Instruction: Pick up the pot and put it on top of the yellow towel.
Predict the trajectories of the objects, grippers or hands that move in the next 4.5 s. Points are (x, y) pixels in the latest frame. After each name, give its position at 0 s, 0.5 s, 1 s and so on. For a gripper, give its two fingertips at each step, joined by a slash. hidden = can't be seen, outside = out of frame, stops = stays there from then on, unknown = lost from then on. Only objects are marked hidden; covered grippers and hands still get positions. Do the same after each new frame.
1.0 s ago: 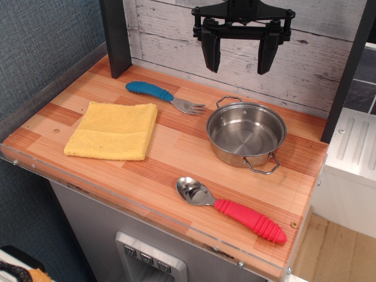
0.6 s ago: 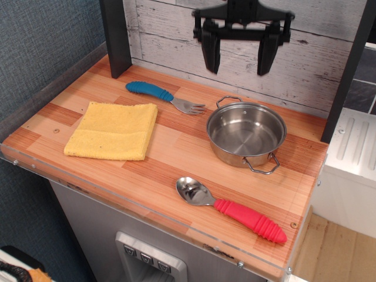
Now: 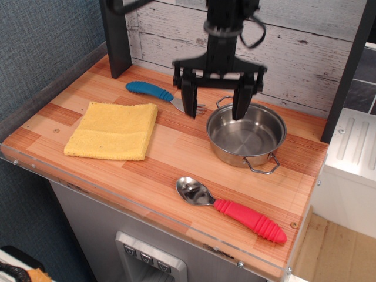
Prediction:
silver metal pot: (246, 135) (246, 135) (244, 137) (242, 139) (210, 118) (169, 96) (119, 98) (110, 118) (110, 120) (108, 122)
black robot gripper: (192, 118)/(237, 119) (190, 136)/(230, 135) (196, 145)/(222, 142) (202, 153)/(214, 148) (171, 135)/(181, 130) (130, 117)/(140, 111) (82, 120)/(93, 116) (76, 139)/(87, 134) (78, 144)/(89, 138) (56, 137)/(92, 126)

